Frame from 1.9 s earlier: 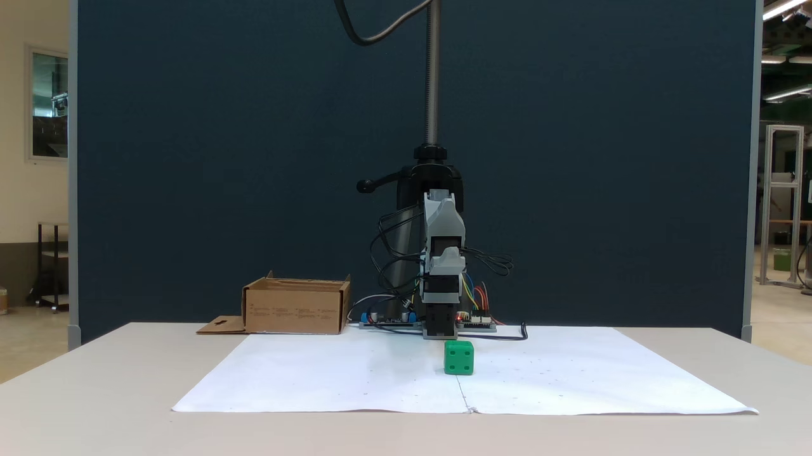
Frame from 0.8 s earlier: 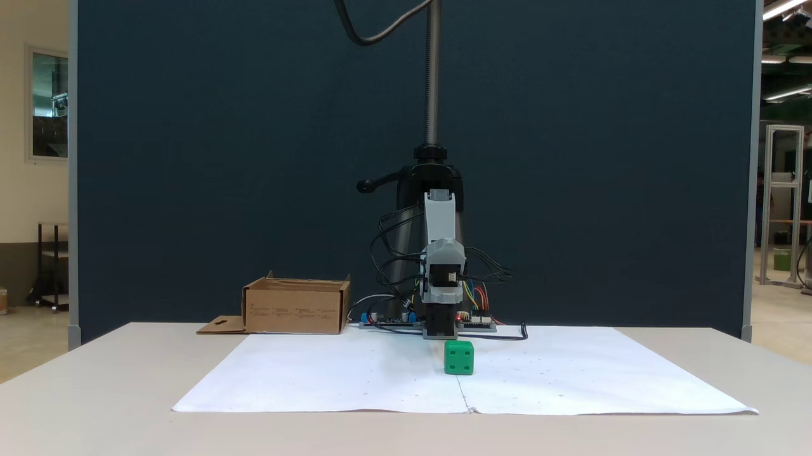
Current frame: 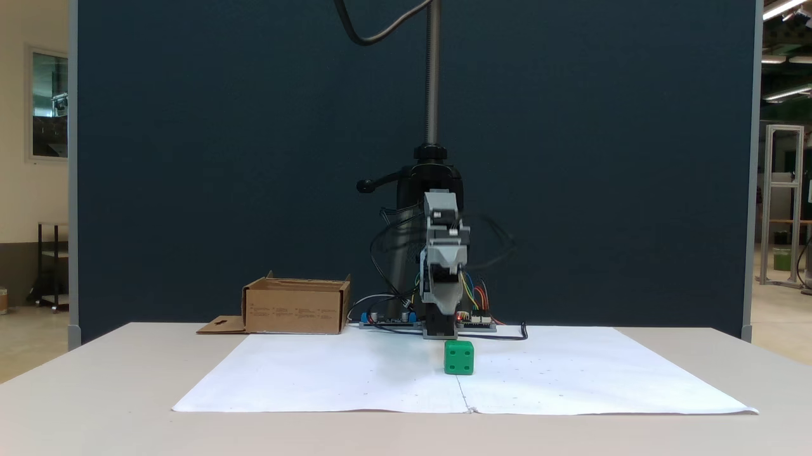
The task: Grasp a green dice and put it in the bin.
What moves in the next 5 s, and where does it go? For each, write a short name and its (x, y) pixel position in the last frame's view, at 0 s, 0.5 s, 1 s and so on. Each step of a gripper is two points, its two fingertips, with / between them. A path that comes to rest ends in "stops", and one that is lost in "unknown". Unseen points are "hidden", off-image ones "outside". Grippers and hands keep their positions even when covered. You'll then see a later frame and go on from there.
green dice: (459, 357) (459, 357) (459, 357) (459, 357) (459, 357) (459, 357) (459, 357) (459, 358) (459, 358) (448, 349) (391, 303)
gripper: (456, 253)/(455, 291) (453, 243)/(455, 271) (458, 303)/(458, 312) (467, 332)/(465, 333) (469, 354)/(466, 350) (469, 376)/(466, 368) (469, 384)/(467, 375) (469, 388)/(466, 379) (466, 390)/(465, 381) (465, 390)/(464, 383) (450, 378)/(452, 377)

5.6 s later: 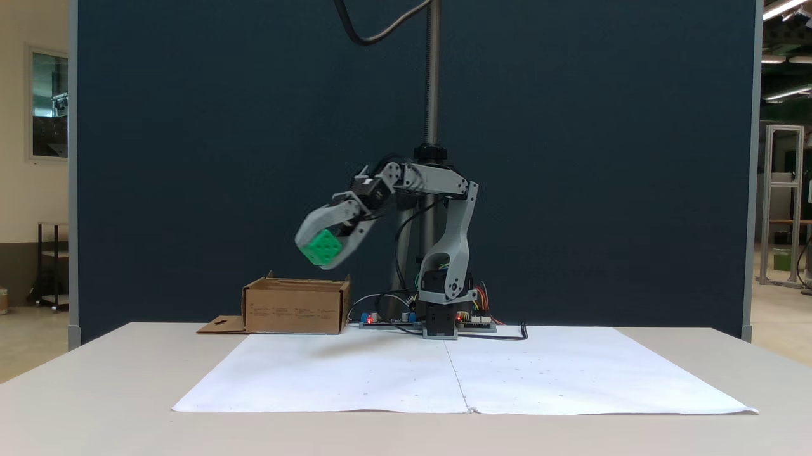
gripper: (288, 234)/(302, 251) (276, 234)/(287, 247) (279, 270)/(293, 279) (268, 270)/(289, 284) (243, 165)/(256, 192) (307, 131)/(322, 172) (440, 149)/(445, 192) (448, 247)/(451, 283) (453, 289)/(452, 323) (453, 267)/(452, 305) (452, 228)/(452, 270)

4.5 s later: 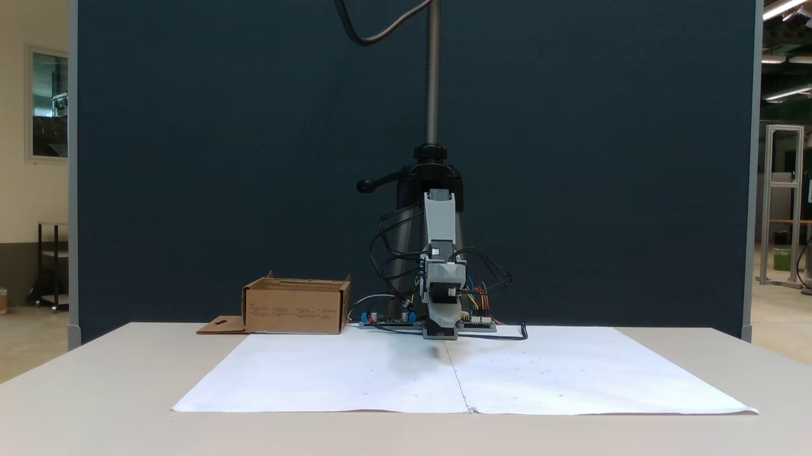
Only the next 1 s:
gripper: (453, 267)/(452, 305) (452, 228)/(452, 270) (451, 203)/(452, 243)

